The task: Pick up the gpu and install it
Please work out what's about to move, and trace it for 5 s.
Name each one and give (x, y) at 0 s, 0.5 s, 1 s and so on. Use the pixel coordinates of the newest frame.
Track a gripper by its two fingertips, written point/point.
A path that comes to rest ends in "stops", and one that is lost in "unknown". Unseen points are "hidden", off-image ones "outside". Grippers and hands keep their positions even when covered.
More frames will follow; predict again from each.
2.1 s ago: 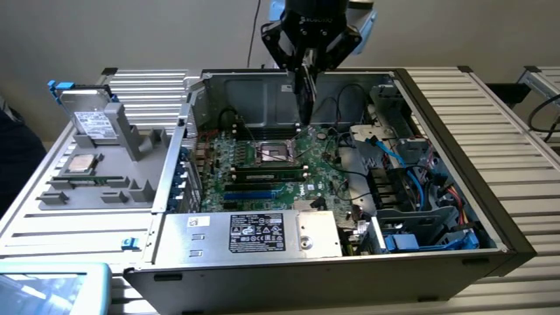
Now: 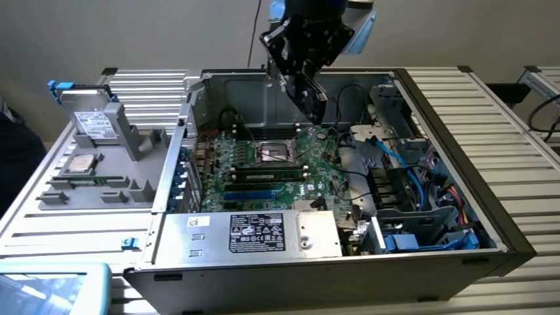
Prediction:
graphics card with black cooler: (303, 89) (302, 90) (300, 90) (298, 90) (297, 90) (295, 90) (293, 90) (292, 91) (292, 92) stops
gripper: (303, 88)/(293, 91) (302, 89)/(292, 92) (301, 89)/(292, 93) (300, 90)/(292, 94) (299, 91)/(292, 95) (298, 91)/(292, 97) (298, 92)/(292, 98) (297, 93)/(292, 99) (298, 94)/(294, 100) (300, 95)/(297, 102) (301, 97)/(299, 104)

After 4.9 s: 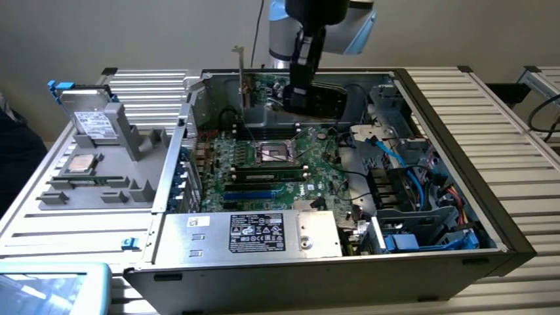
graphics card with black cooler: (293, 95) (294, 98) (294, 99) (294, 100) (293, 102) (292, 104) (289, 107) (287, 111) (284, 113) (281, 114) (276, 117)
gripper: (301, 97)/(299, 103) (301, 98)/(300, 105) (301, 100)/(301, 106) (301, 100)/(302, 107) (301, 102)/(301, 108) (300, 104)/(300, 111) (296, 108)/(296, 115) (295, 110)/(296, 117) (291, 112)/(292, 119) (289, 113)/(289, 120) (282, 116)/(283, 123)

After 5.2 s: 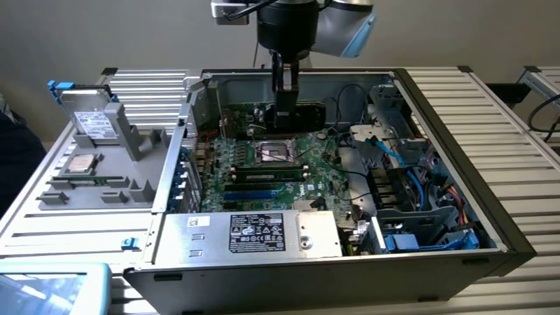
graphics card with black cooler: (272, 118) (265, 121) (259, 124) (257, 129) (255, 134) (255, 139) (255, 142) (255, 145) (254, 150) (252, 155) (251, 159)
gripper: (281, 117)/(281, 124) (275, 121)/(275, 128) (268, 124)/(269, 131) (266, 128)/(266, 135) (265, 134)/(265, 141) (265, 139)/(265, 147) (265, 142)/(265, 150) (264, 145)/(264, 153) (261, 149)/(260, 157) (259, 152)/(259, 160) (259, 155)/(259, 164)

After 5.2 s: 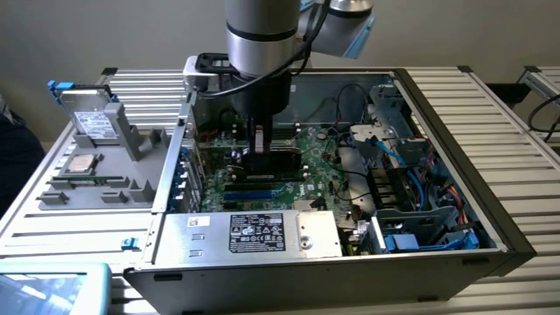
graphics card with black cooler: (250, 161) (250, 165) (249, 167) (249, 171) (248, 174) (246, 175) (245, 176) stops
gripper: (259, 157)/(259, 166) (259, 162)/(259, 171) (259, 165)/(259, 173) (259, 168)/(259, 177) (258, 172)/(258, 181) (256, 174)/(255, 182) stops

